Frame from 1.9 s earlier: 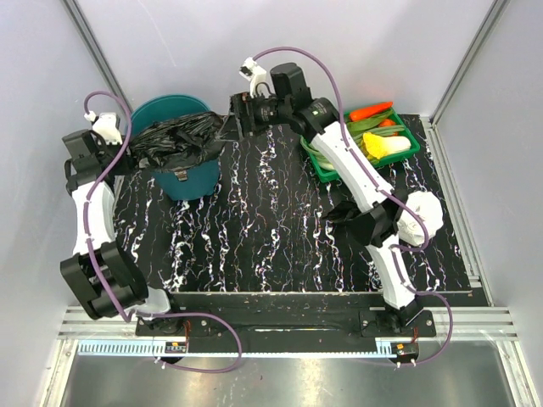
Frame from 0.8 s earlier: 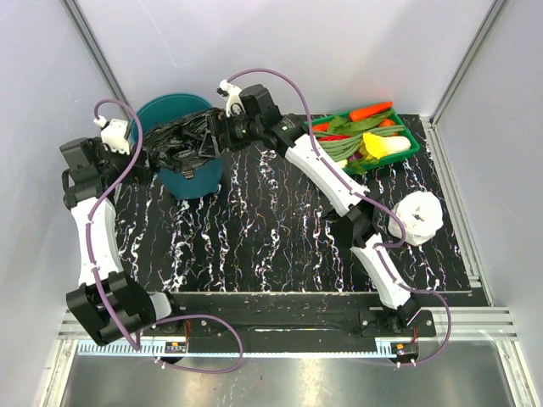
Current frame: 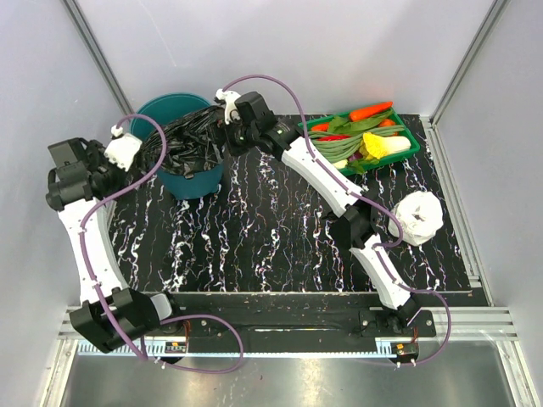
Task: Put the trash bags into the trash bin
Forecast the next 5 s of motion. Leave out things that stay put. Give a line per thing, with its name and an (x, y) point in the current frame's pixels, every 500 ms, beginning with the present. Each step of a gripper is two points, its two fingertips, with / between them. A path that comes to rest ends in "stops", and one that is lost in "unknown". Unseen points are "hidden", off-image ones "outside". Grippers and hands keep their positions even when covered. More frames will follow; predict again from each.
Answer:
teal trash bin: (178, 145) (178, 145) (178, 145) (178, 145) (178, 145) (183, 147) (216, 158) (250, 170) (266, 177) stops
large black trash bag: (181, 142) (181, 144) (181, 145) (181, 145) (182, 145) (186, 146) (220, 161) (255, 176) (269, 186) stops
robot's left gripper: (103, 171)/(132, 189) (92, 145)/(125, 158) (102, 129)/(127, 123) (119, 116)/(140, 112) (136, 120)/(150, 119) (148, 122)/(149, 122) (176, 128)/(177, 128) (221, 137)/(223, 137) (229, 140)/(247, 147) (223, 114)/(245, 132) (232, 142)/(246, 162)
robot's right gripper: (208, 158)/(228, 148) (210, 153)/(230, 142) (206, 141)/(227, 128) (207, 149)/(227, 138) (211, 158)/(232, 147) (215, 155)/(236, 143) (247, 139)/(269, 123) (276, 147)/(295, 128) (289, 145)/(305, 124) (292, 153)/(304, 130) (295, 160)/(305, 138)

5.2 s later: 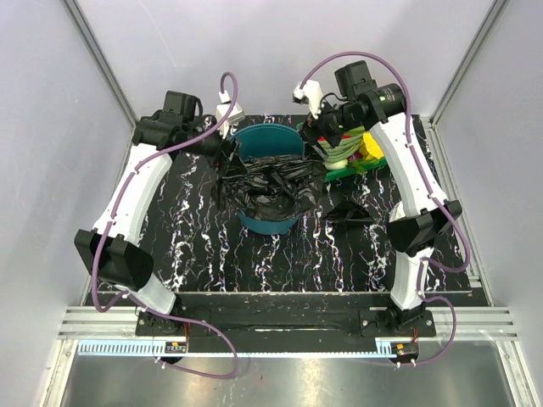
teal trash bin: (267, 177) (268, 177) (268, 177) (268, 177) (271, 177) (279, 177) stops
large black trash bag: (269, 186) (269, 186) (267, 186) (264, 186) (263, 185) (264, 178) (261, 167) (262, 163) (266, 167) (271, 165) (273, 166)
robot's left gripper: (238, 156)/(248, 171) (249, 167)/(249, 167) (251, 162)/(251, 162) (251, 162)/(251, 162) (250, 162)/(250, 162) (245, 149)/(245, 149) (241, 125)/(243, 126) (248, 109)/(251, 113) (249, 116)/(261, 128) (238, 123)/(254, 136) (222, 102)/(241, 116)
robot's right gripper: (304, 158)/(315, 137) (311, 155)/(319, 137) (305, 154)/(310, 136) (280, 187)/(280, 167) (276, 212)/(276, 199) (279, 209)/(279, 207) (280, 209)/(280, 207) (281, 208)/(280, 207) (281, 208)/(281, 207) (281, 205)/(281, 204) (279, 206)/(280, 199)

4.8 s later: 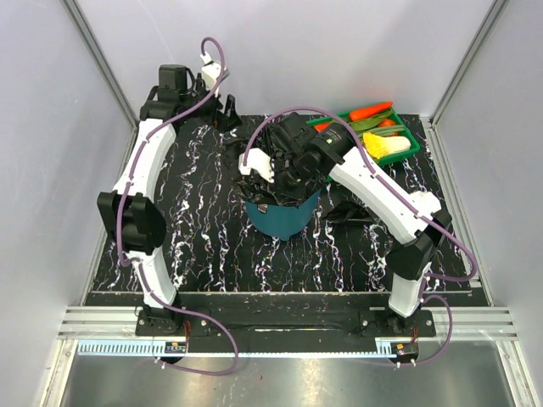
large black trash bag: (273, 165) (273, 170) (273, 171) (271, 173) (271, 174) (271, 174) (271, 174) (271, 174) (274, 172) (279, 173) (281, 174)
robot's left gripper: (224, 107)/(243, 122) (221, 127)/(241, 137) (236, 147)/(254, 154) (239, 156)/(249, 159) stops
robot's right gripper: (280, 202)/(280, 201) (280, 214)/(281, 203) (277, 214)/(279, 198) (270, 198)/(277, 170) (282, 153)/(295, 130) (287, 138)/(299, 127) (288, 148)/(297, 141) (292, 145)/(293, 145) (306, 131)/(306, 131) (322, 136)/(322, 136) (323, 148)/(323, 148)

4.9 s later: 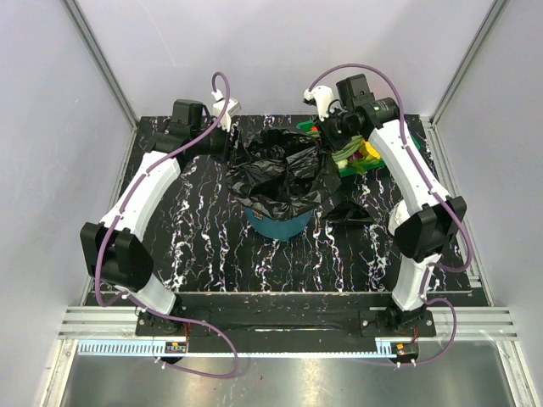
robot's left gripper: (239, 153)/(250, 159) (242, 156)/(256, 166) (230, 147)/(244, 156) (221, 152)/(230, 165) (223, 164)/(229, 180) (226, 158)/(230, 177) (234, 157)/(236, 174) (237, 167)/(237, 167) (233, 174)/(233, 174) (231, 180)/(231, 180) (235, 186)/(235, 186)
robot's right gripper: (323, 148)/(323, 148) (323, 152)/(323, 152) (322, 149)/(322, 149) (321, 149)/(321, 149) (321, 149)/(321, 149) (321, 150)/(321, 150) (321, 151)/(321, 151) (322, 151)/(322, 151) (324, 158)/(324, 158) (326, 164)/(326, 164) (326, 171)/(326, 171)

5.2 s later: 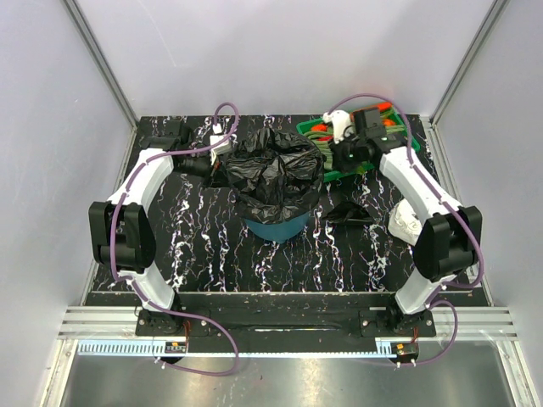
robot's left gripper: (235, 185)/(235, 185) (236, 183)/(236, 183) (237, 179)/(237, 179) (239, 179)/(239, 179) (239, 178)/(239, 178) (239, 178)/(239, 178) (239, 186)/(239, 186) (235, 191)/(235, 191) (234, 192)/(234, 192) (231, 195)/(231, 195) (229, 198)/(229, 198)
robot's right gripper: (334, 168)/(335, 167) (338, 157)/(351, 150) (334, 171)/(339, 157) (330, 171)/(330, 150) (320, 174)/(317, 158) (319, 172)/(319, 172) (321, 182)/(321, 182) (322, 182)/(322, 182) (323, 185)/(323, 185) (330, 188)/(330, 188) (331, 184)/(331, 184)

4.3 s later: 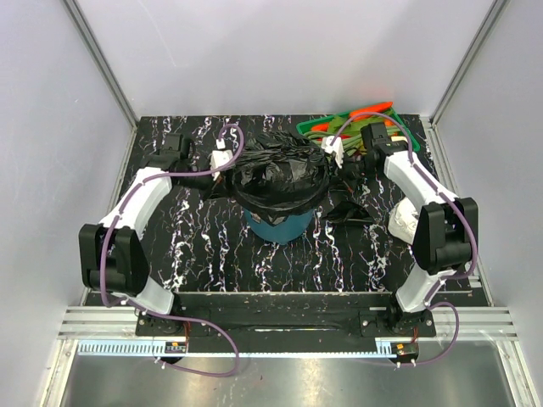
robot's left gripper: (232, 195)/(232, 195) (227, 198)/(227, 198) (232, 196)/(232, 196) (232, 193)/(233, 196) (216, 182)/(227, 204) (202, 171)/(214, 194) (205, 137)/(222, 154) (239, 103)/(257, 111) (261, 115)/(277, 124) (256, 132)/(271, 143) (249, 141)/(266, 151)
robot's right gripper: (327, 188)/(327, 188) (331, 184)/(331, 184) (329, 188)/(329, 188) (331, 187)/(332, 186) (337, 193)/(346, 174) (347, 196)/(358, 172) (330, 237)/(337, 213) (309, 260)/(310, 237) (303, 253)/(305, 230) (309, 240)/(314, 219) (320, 228)/(329, 210)

